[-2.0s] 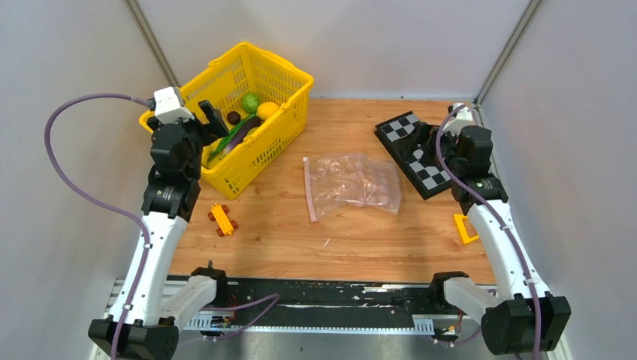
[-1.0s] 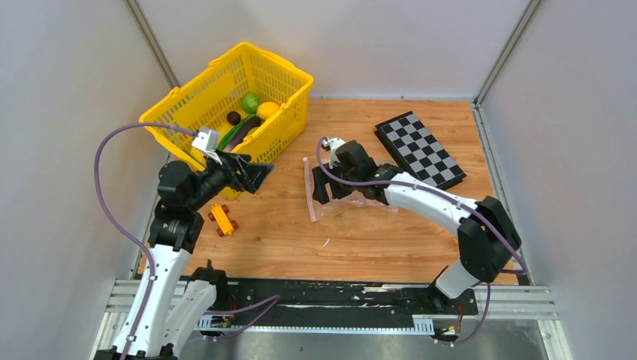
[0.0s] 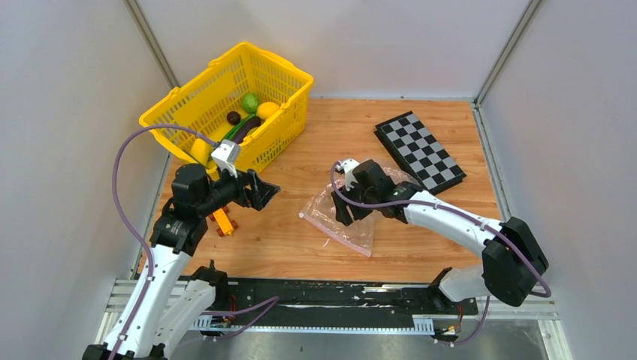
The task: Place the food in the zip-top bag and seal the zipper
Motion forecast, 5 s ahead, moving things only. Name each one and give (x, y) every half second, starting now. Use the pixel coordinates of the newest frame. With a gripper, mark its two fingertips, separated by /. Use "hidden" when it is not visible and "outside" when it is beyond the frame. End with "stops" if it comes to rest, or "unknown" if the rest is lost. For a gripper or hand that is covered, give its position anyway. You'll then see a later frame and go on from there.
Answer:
clear zip-top bag: (360, 207) (359, 206) (359, 205) (359, 205) (362, 196) (364, 193) (365, 182) (364, 172) (360, 182) (351, 186) (350, 188)
robot's left gripper: (257, 178)/(279, 187) (255, 186)/(276, 195) (262, 193)/(282, 203) (263, 188)/(283, 198) (265, 193)/(284, 205) (264, 194)/(284, 206) (272, 194)/(290, 204) (296, 195)/(313, 203) (309, 193)/(326, 198) (314, 192)/(325, 195) (327, 191)/(329, 192)
robot's right gripper: (337, 219)/(351, 209) (327, 232)/(339, 217) (325, 231)/(335, 214) (322, 235)/(332, 216) (331, 228)/(336, 221) (334, 221)/(335, 220) (334, 199)/(335, 199) (334, 176)/(334, 176) (331, 179)/(332, 179) (331, 183)/(332, 183) (335, 188)/(335, 187)

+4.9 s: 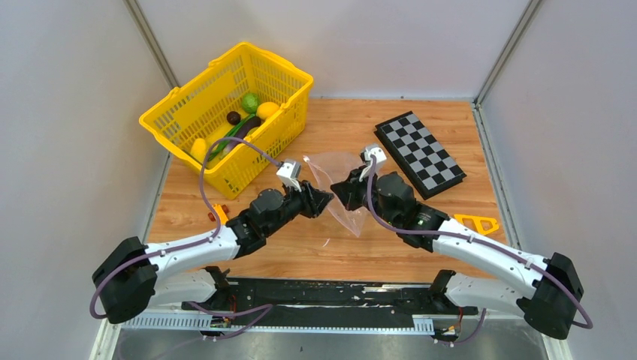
clear zip-top bag: (350, 188) (348, 189) (350, 192) (350, 190) (347, 188) (352, 185) (348, 183) (343, 181) (347, 181) (357, 175) (377, 163)
yellow plastic basket: (231, 117) (231, 117) (231, 117) (231, 117) (231, 117) (231, 117) (231, 117) (231, 117) (234, 120) (246, 135) (263, 145)
robot's left gripper: (326, 192)/(333, 194) (323, 189)/(323, 189) (328, 189)/(328, 189) (328, 189)/(328, 189) (313, 188)/(313, 188) (310, 187)/(324, 191) (287, 169)/(315, 180) (234, 126)/(267, 129) (255, 134)/(282, 141) (289, 147)/(308, 160) (311, 166)/(327, 184)
robot's right gripper: (332, 186)/(332, 186) (340, 190)/(341, 189) (329, 197)/(336, 193) (336, 190)/(337, 189) (357, 175)/(358, 175) (353, 174)/(354, 173) (346, 172)/(347, 171) (344, 173)/(344, 172) (349, 175)/(350, 175) (374, 170)/(375, 169) (401, 158)/(402, 157)

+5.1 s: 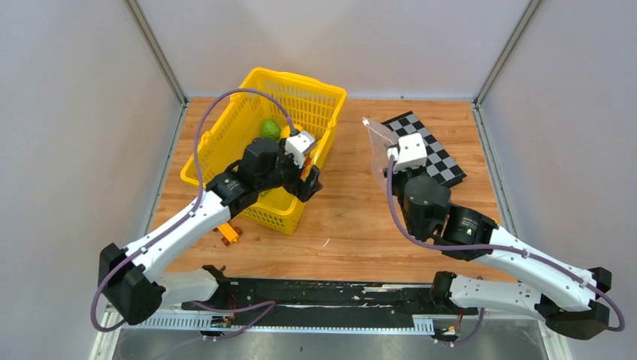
clear zip-top bag: (383, 159) (374, 175) (365, 190) stops
robot's left gripper: (303, 167)/(321, 185) (258, 157)/(286, 167) (237, 162)/(266, 167) (238, 168)/(262, 180) (239, 196)/(255, 212) (240, 196)/(254, 212) (247, 201)/(259, 216) (237, 173)/(263, 176) (227, 188)/(252, 176) (229, 199)/(251, 185) (235, 209)/(255, 192)
robot's right gripper: (397, 157)/(398, 157) (379, 177)/(380, 177) (373, 180)/(374, 180) stops

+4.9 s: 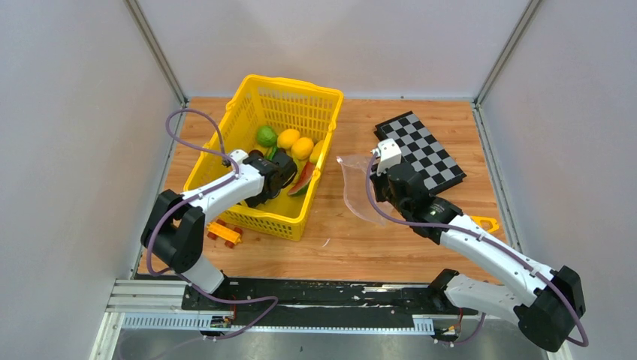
oblong yellow mango: hidden hidden hidden hidden hidden hidden hidden hidden (269, 164) (286, 160) (330, 173)
robot's left gripper: (235, 207)/(255, 191) (236, 213)/(253, 196) (235, 208)/(256, 195) (241, 193)/(267, 186) (235, 189)/(262, 185) (233, 196)/(255, 193) (235, 198)/(251, 196) (240, 188)/(256, 186) (252, 179)/(268, 177) (269, 165)/(283, 167) (330, 184)/(341, 191)

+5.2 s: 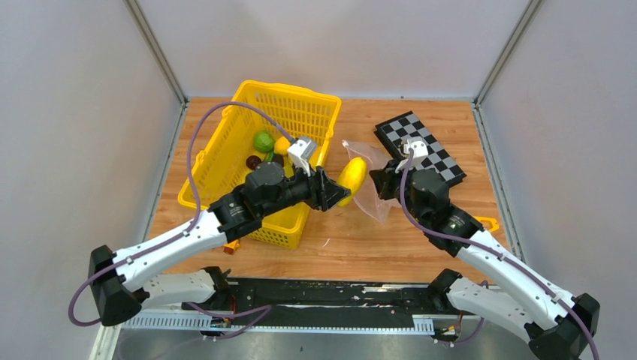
oblong yellow mango: (350, 180) (357, 176) (362, 169) (383, 185) (400, 205) (396, 206) stops
robot's left gripper: (338, 184)/(349, 191) (343, 184)/(357, 189) (347, 176)/(362, 180) (347, 175)/(370, 183) (317, 165)/(344, 177) (259, 165)/(290, 168) (249, 188)/(275, 188) (264, 197)/(278, 197) (265, 203)/(275, 202) (266, 202)/(274, 202) (262, 196)/(269, 195)
robot's right gripper: (371, 171)/(372, 171) (373, 169)/(374, 169) (367, 172)/(368, 172) (374, 172)/(375, 172) (385, 170)/(386, 170) (382, 173)/(383, 173) (379, 173)/(380, 173) stops

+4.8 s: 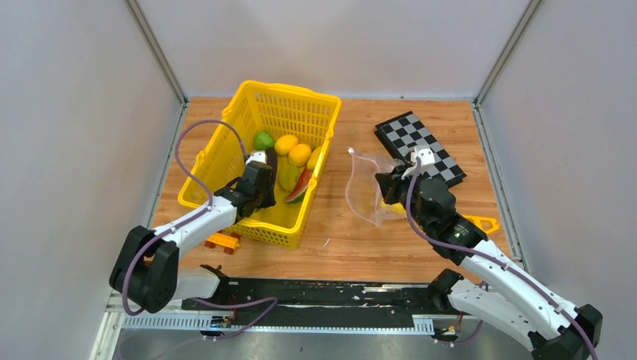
oblong yellow mango: (395, 207) (395, 207) (395, 207) (395, 205) (392, 203) (391, 202) (391, 202) (389, 201) (383, 198) (389, 203) (396, 208)
purple eggplant: (270, 173) (262, 163) (262, 157) (277, 147) (299, 162) (313, 176) (332, 189) (346, 191) (354, 181) (363, 187) (371, 194)
robot's left gripper: (264, 197)/(271, 197) (257, 188)/(265, 187) (256, 189)/(264, 189) (267, 176)/(274, 178) (283, 191)/(289, 194) (293, 207)/(298, 211) (306, 218)/(312, 222) (318, 218)/(324, 222) (333, 204)/(340, 207) (348, 198)/(355, 202) (347, 182)/(367, 190)

